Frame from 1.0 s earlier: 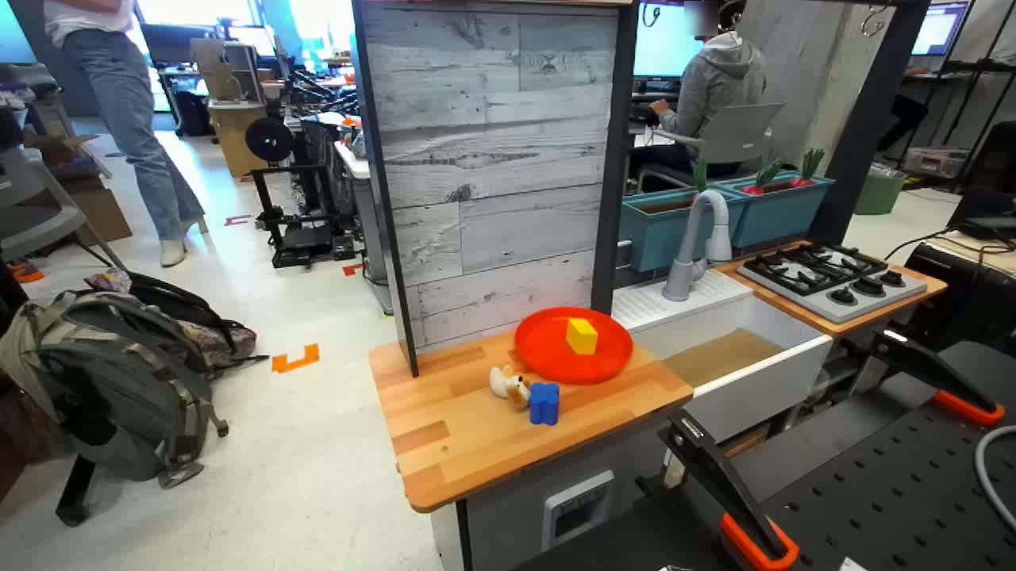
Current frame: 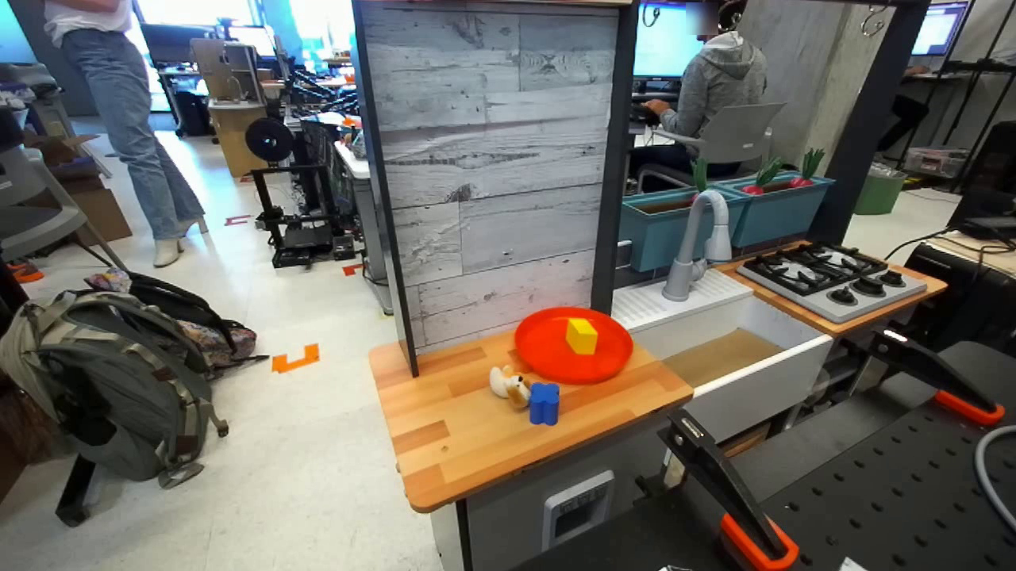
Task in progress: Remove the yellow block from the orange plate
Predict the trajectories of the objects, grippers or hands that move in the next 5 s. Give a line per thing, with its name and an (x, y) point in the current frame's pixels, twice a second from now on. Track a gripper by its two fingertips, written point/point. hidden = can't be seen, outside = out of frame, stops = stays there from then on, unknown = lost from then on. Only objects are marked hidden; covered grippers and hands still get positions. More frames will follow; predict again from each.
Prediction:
gripper: outside outside (767, 103)/(682, 103) (684, 223)/(613, 225) (673, 230)/(603, 232) (668, 263)/(601, 265) (646, 302)/(586, 305) (629, 321)/(573, 323) (625, 331)/(572, 333) (612, 342)/(589, 343) (606, 335)/(588, 335)

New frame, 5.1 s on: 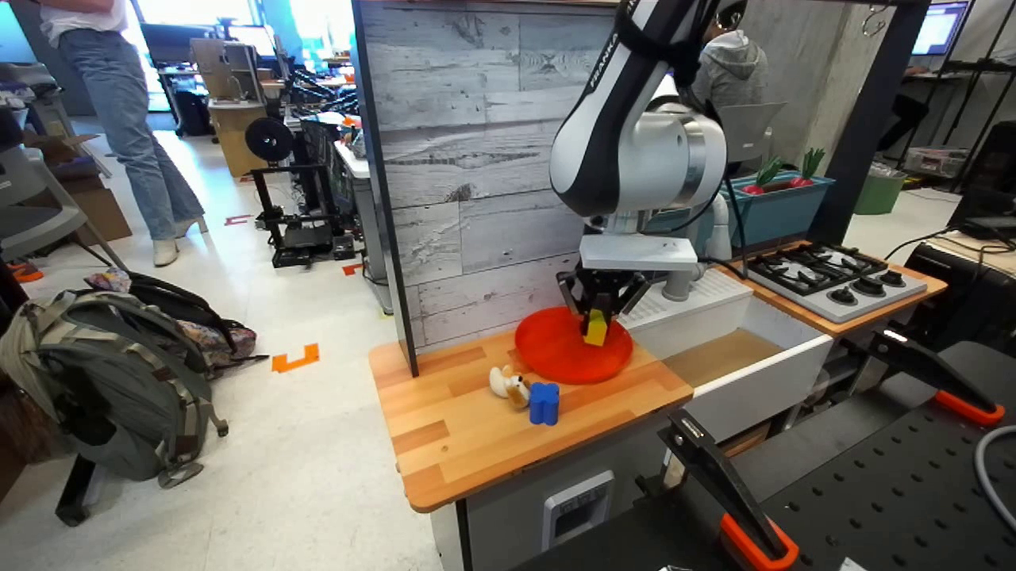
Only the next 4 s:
yellow block: (595, 328) (617, 365) (632, 370) (609, 338) (548, 345) (505, 384) (483, 415) (475, 417) (475, 417)
orange plate: (573, 344) (587, 354) (599, 365) stops
gripper: (603, 333)/(585, 333) (627, 371)/(608, 374) (640, 370)/(621, 374) (620, 341)/(600, 345) (557, 343)/(537, 348) (514, 385)/(493, 394) (492, 416)/(472, 427) (496, 407)/(447, 433) (478, 398)/(413, 432)

